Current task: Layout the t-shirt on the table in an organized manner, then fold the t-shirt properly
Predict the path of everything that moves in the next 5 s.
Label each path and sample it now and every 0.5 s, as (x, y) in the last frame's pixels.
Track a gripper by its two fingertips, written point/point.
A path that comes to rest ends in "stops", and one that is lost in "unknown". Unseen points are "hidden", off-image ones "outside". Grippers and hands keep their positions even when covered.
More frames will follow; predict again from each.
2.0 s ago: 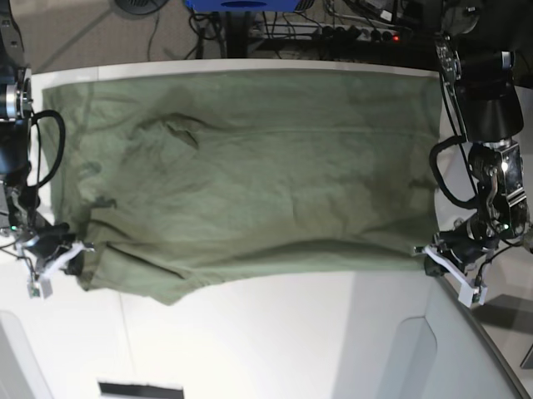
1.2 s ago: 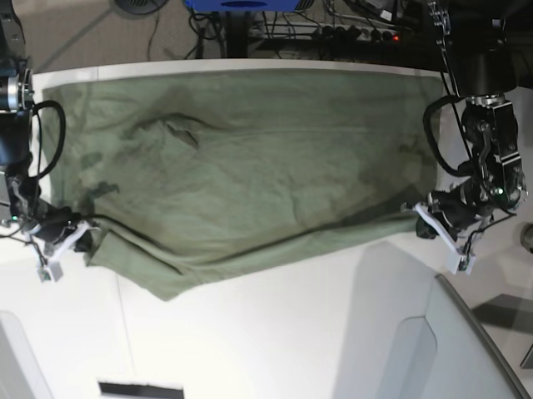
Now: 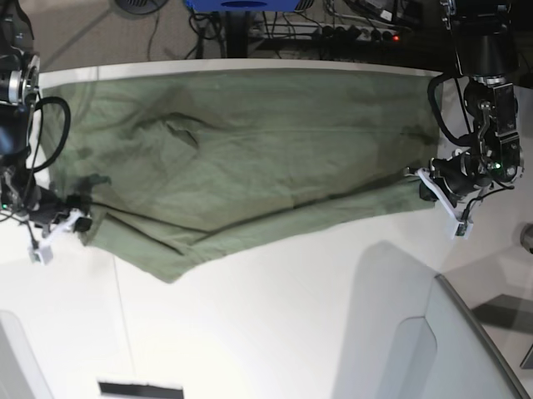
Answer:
green t-shirt: (233, 160) (233, 160) (233, 160) (233, 161) (232, 162) (232, 163) (231, 165) (236, 155) (239, 145) stops
robot's left gripper: (425, 196)/(424, 196) (425, 196)/(424, 196) (425, 196)/(424, 196) (425, 196)/(424, 196) (425, 196)/(424, 196) (428, 210)/(427, 209) (433, 219)/(432, 219) (435, 208)/(434, 208) (438, 188)/(437, 187) (436, 178)/(435, 177) (446, 183)/(444, 182)
robot's right gripper: (90, 228)/(79, 227) (77, 257)/(64, 255) (87, 247)/(73, 246) (93, 243)/(80, 243) (86, 243)/(85, 243) (82, 264)/(81, 264) (83, 279)/(82, 279) (75, 246)/(74, 246) (71, 217)/(71, 218) (78, 192)/(77, 193) (73, 191)/(72, 191)

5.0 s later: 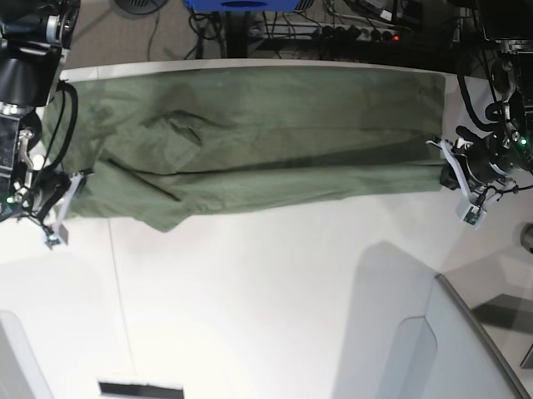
robot's left gripper: (446, 183)/(444, 182) (444, 182)/(443, 182) (442, 173)/(441, 173) (441, 172)/(440, 171) (426, 153)/(425, 152) (423, 148)/(422, 148) (427, 149)/(426, 149) (459, 174)/(439, 164) (424, 152)/(424, 152) (423, 149)/(423, 149) (456, 155)/(456, 155)
robot's right gripper: (73, 191)/(72, 191) (78, 184)/(77, 184) (84, 185)/(83, 185) (84, 187)/(83, 187) (84, 187)/(83, 187) (84, 187)/(83, 187) (87, 180)/(82, 182) (65, 219)/(50, 222) (83, 207)/(83, 207) (68, 212)/(67, 212) (163, 224)/(137, 236)

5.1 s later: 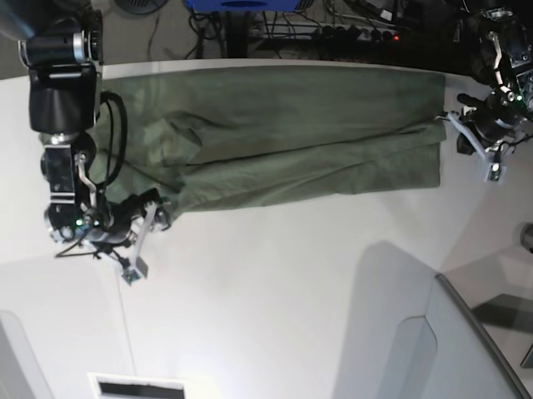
robot's left gripper: (464, 150)/(463, 150) (481, 118)/(481, 118) (481, 119)/(480, 119) (481, 120)/(481, 120) (478, 114)/(478, 114) (478, 114)/(477, 114) (478, 114)/(477, 114) (476, 122)/(476, 122) (467, 127)/(467, 127) (467, 127)/(467, 127) (467, 148)/(466, 148)
robot's right gripper: (173, 225)/(142, 240) (175, 227)/(152, 235) (163, 229)/(163, 229) (139, 212)/(133, 214) (170, 227)/(152, 230) (163, 224)/(161, 224) (155, 227)/(155, 227) (141, 163)/(140, 163) (149, 133)/(148, 133) (154, 125)/(153, 125) (172, 127)/(143, 140)

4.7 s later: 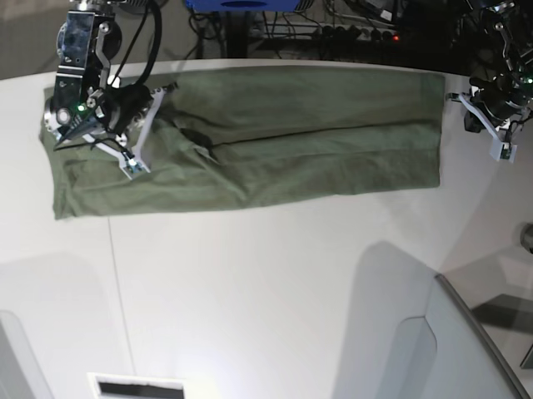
green t-shirt: (237, 138) (237, 138) (237, 138) (237, 138) (242, 140) (267, 147) (250, 149) (234, 148) (232, 148) stops
robot's left gripper: (469, 129)/(469, 129) (484, 150)/(454, 148) (463, 126)/(434, 135) (438, 139)/(409, 146) (418, 140)/(416, 141) (464, 175)/(461, 175) (366, 170)/(363, 168) (300, 175)/(297, 173) (279, 167)/(276, 165) (259, 170)/(249, 161) (235, 165)/(216, 143)
robot's right gripper: (155, 118)/(153, 119) (173, 135)/(135, 151) (181, 134)/(144, 149) (183, 131)/(145, 147) (183, 131)/(145, 147) (182, 131)/(145, 147) (183, 133)/(145, 148) (178, 133)/(141, 149) (178, 133)/(141, 149) (178, 133)/(141, 149) (178, 137)/(141, 153)

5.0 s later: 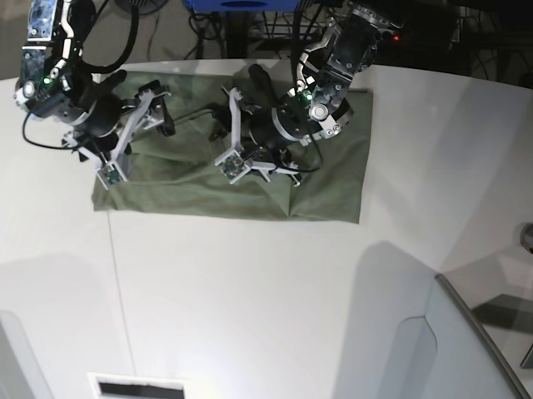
robot's left gripper: (235, 165)/(216, 143) (298, 190)/(297, 190) (335, 185)/(335, 185) (316, 170)/(316, 170) (272, 139)/(272, 138) (251, 118)/(251, 117) (282, 139)/(282, 139) (279, 156)/(279, 155) (260, 184)/(260, 184) (221, 204)/(221, 204) (271, 227)/(271, 227)
robot's right gripper: (178, 137)/(141, 153) (179, 139)/(141, 154) (179, 138)/(142, 154) (179, 137)/(142, 152) (179, 136)/(142, 152) (179, 138)/(142, 154) (179, 138)/(142, 154) (179, 137)/(142, 153) (179, 137)/(142, 153) (179, 139)/(142, 154) (207, 146)/(175, 170)

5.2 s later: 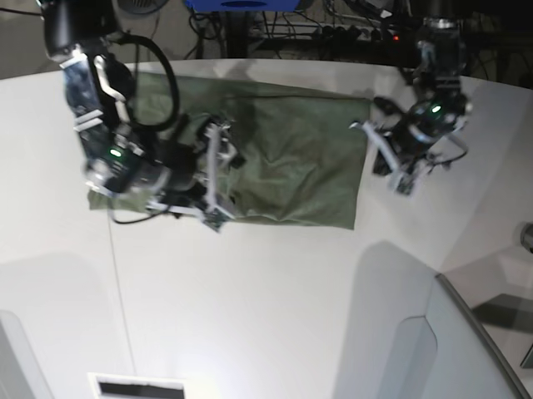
robot's left gripper: (378, 175)/(377, 175) (464, 120)/(463, 120) (462, 119)/(462, 119) (450, 114)/(450, 114) (450, 116)/(449, 116) (450, 122)/(450, 122) (422, 127)/(422, 127) (421, 134)/(421, 134) stops
robot's right gripper: (251, 161)/(226, 187) (289, 193)/(263, 212) (260, 206)/(232, 216) (248, 209)/(247, 209) (230, 208)/(228, 208) (226, 216)/(204, 216) (264, 180)/(247, 189) (224, 169)/(222, 169) (159, 226)/(125, 228) (91, 171)/(61, 158) (135, 175)/(105, 164)

